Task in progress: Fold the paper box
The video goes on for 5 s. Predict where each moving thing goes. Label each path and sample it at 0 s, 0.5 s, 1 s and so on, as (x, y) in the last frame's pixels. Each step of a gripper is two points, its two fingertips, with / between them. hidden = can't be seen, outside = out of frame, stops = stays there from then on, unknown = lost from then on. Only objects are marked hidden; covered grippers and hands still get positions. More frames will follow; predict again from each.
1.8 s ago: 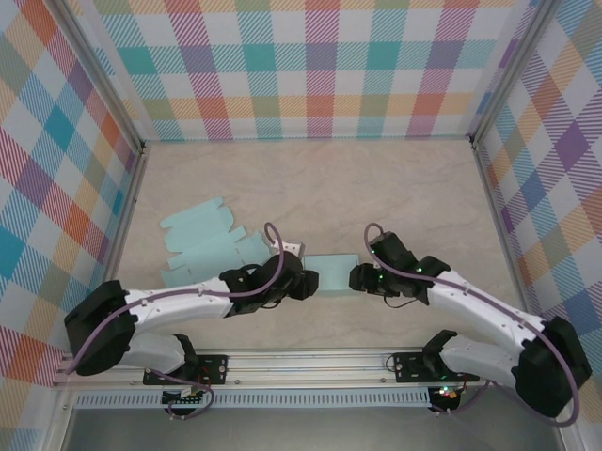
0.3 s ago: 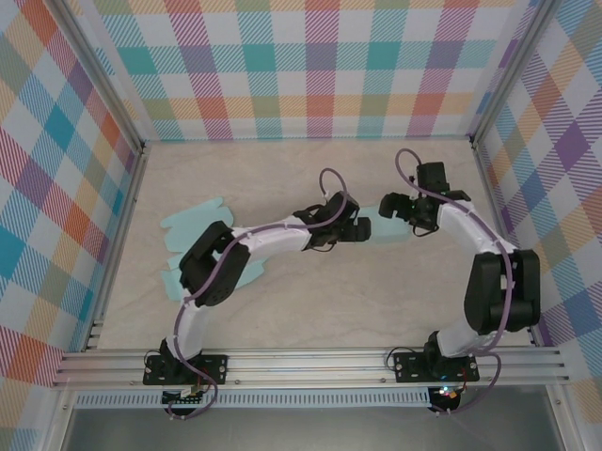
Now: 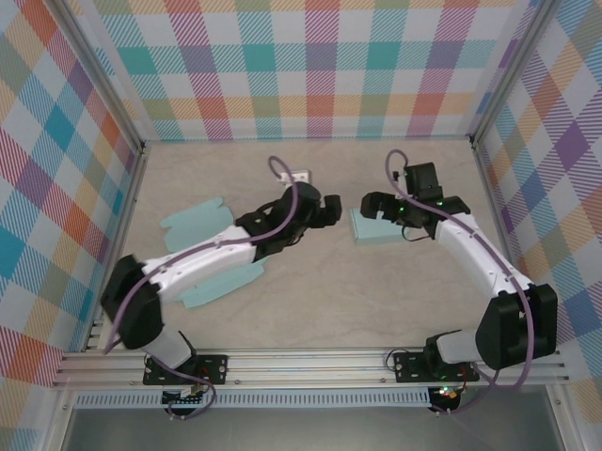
light blue cardboard box blank: (211, 253) (211, 253) (211, 253) (211, 253) (235, 248) (266, 241) (279, 242) (285, 240) (284, 237) (281, 233) (279, 228)
robot's left gripper: (298, 204)/(333, 202) (193, 243)/(228, 228) (146, 278)/(171, 255) (146, 279)/(171, 257) (151, 277)/(181, 256) (187, 229)/(228, 225) (248, 179)/(278, 204) (286, 184)/(294, 218) (289, 196)/(292, 218) (289, 211)/(289, 212) (287, 204)/(287, 204)
robot's right gripper: (366, 207)/(397, 213) (292, 250)/(322, 244) (260, 261)/(281, 255) (250, 253)/(261, 250) (273, 243)/(273, 242) (308, 228)/(309, 227) (323, 222)/(323, 222) (324, 227)/(324, 227) (320, 223)/(321, 222) (319, 223)/(319, 222) (326, 217)/(336, 205)

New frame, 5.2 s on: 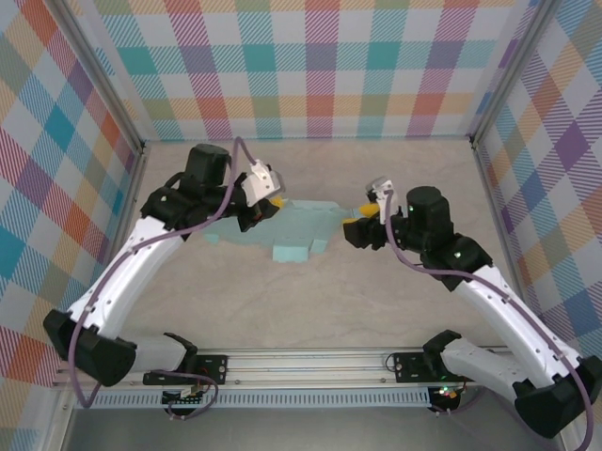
light blue cardboard box blank: (278, 225) (281, 215) (281, 212) (282, 213) (285, 209) (288, 212) (290, 217) (293, 222) (290, 222) (294, 228) (298, 229)
robot's left gripper: (281, 203)/(281, 203) (273, 193)/(273, 194) (262, 193)/(262, 193) (259, 198)/(259, 198) (260, 188)/(260, 189) (224, 186)/(257, 200) (237, 182)/(263, 206) (258, 193)/(264, 200) (252, 205)/(253, 205) (260, 205)/(261, 205) (261, 222)/(262, 222)
robot's right gripper: (342, 222)/(359, 210) (346, 223)/(368, 213) (350, 217)/(365, 205) (344, 211)/(350, 201) (344, 207)/(344, 206) (346, 214)/(346, 214) (337, 222)/(337, 221) (334, 220)/(334, 220) (331, 207)/(334, 201) (327, 187)/(347, 176) (328, 193)/(351, 186)

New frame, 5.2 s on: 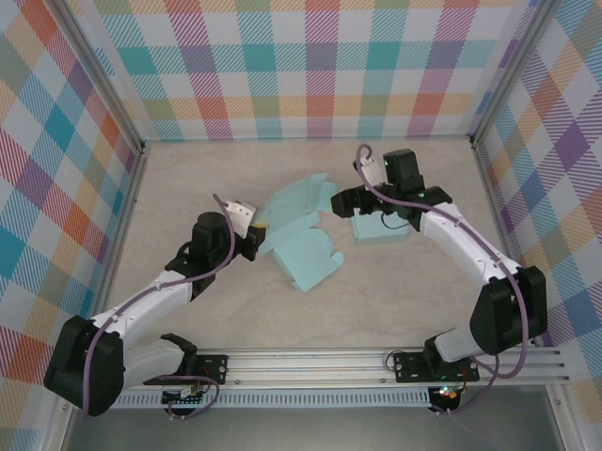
light blue cardboard box blank: (299, 228) (305, 231) (299, 232) (295, 233) (293, 233) (291, 236) (291, 238) (292, 245) (291, 251) (293, 252) (298, 254)
robot's left gripper: (263, 225)/(264, 226) (268, 226)/(269, 227) (268, 226)/(273, 230) (233, 184)/(265, 205) (255, 167)/(276, 195) (267, 174)/(278, 203) (272, 177)/(278, 195) (271, 195)/(271, 195) (258, 222)/(258, 223) (265, 223)/(265, 223) (270, 223)/(270, 223)
robot's right gripper: (333, 202)/(355, 194) (341, 208)/(360, 198) (343, 201)/(344, 201) (344, 210)/(345, 210) (341, 217)/(341, 217) (339, 216)/(339, 216) (338, 218)/(338, 217) (336, 214)/(336, 214) (331, 217)/(338, 212) (330, 188)/(342, 190) (307, 197)/(323, 201)

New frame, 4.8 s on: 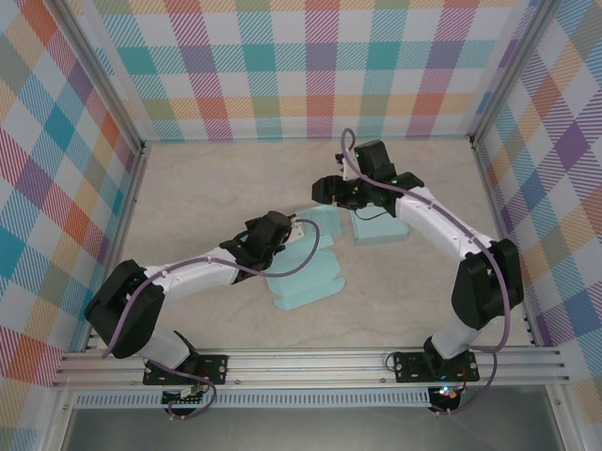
light blue cardboard box blank: (297, 254) (299, 253) (302, 255) (300, 263) (302, 260) (303, 258) (305, 256) (305, 256) (305, 256) (307, 258) (310, 262)
robot's left gripper: (269, 223)/(269, 223) (271, 220)/(271, 220) (275, 221)/(275, 221) (276, 231)/(276, 231) (278, 230)/(278, 230) (278, 229)/(278, 229) (278, 228)/(278, 228) (278, 230)/(278, 230) (279, 228)/(279, 228) (283, 227)/(284, 228) (291, 230)/(291, 230)
robot's right gripper: (313, 194)/(329, 198) (305, 203)/(321, 208) (306, 211)/(315, 213) (326, 221)/(340, 224) (351, 256)/(354, 258) (339, 241)/(347, 243) (335, 236)/(344, 239) (335, 239)/(343, 243) (328, 232)/(336, 237) (326, 236)/(336, 243) (353, 232)/(365, 240)

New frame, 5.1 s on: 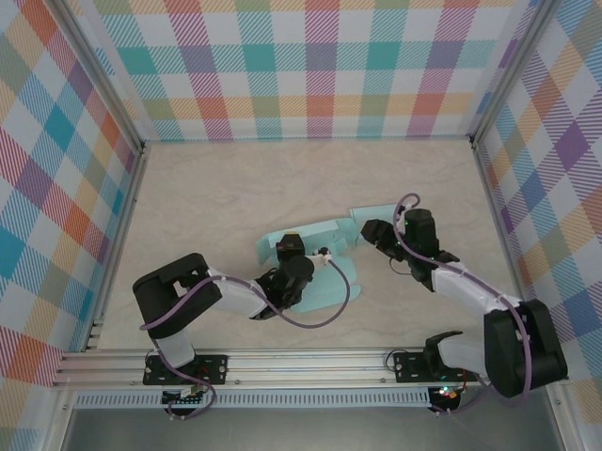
light blue cardboard box blank: (310, 262) (318, 275) (319, 274) (318, 269) stops
robot's left gripper: (293, 233)/(293, 233) (301, 246)/(301, 246) (301, 242)/(301, 242) (303, 237)/(303, 237) (303, 237)/(303, 237) (304, 236)/(304, 236) (301, 236)/(301, 236) (302, 236)/(302, 236) (302, 235)/(302, 236) (303, 235)/(303, 236) (305, 228)/(306, 236)
robot's right gripper: (363, 228)/(373, 235) (371, 215)/(377, 218) (363, 225)/(368, 227) (354, 230)/(361, 233) (353, 236)/(360, 238) (350, 240)/(358, 242) (345, 237)/(355, 237) (344, 247)/(353, 246) (341, 245)/(352, 243) (338, 241)/(348, 239) (341, 237)/(344, 236)

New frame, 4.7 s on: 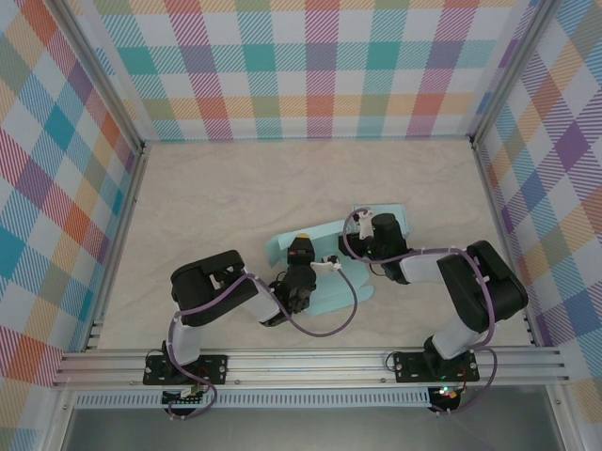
robot's left gripper: (303, 235)/(303, 236) (298, 218)/(305, 231) (204, 208)/(247, 209) (215, 223)/(254, 220) (234, 234)/(271, 233) (246, 239)/(281, 239) (244, 245)/(278, 239) (230, 259)/(261, 247) (248, 285)/(269, 275) (267, 272)/(289, 263) (265, 274)/(291, 263)
robot's right gripper: (339, 239)/(346, 237) (341, 237)/(343, 236) (336, 237)/(338, 237) (335, 237)/(337, 236) (334, 236)/(336, 236) (335, 236)/(337, 236) (335, 239)/(337, 239) (333, 242)/(335, 241) stops

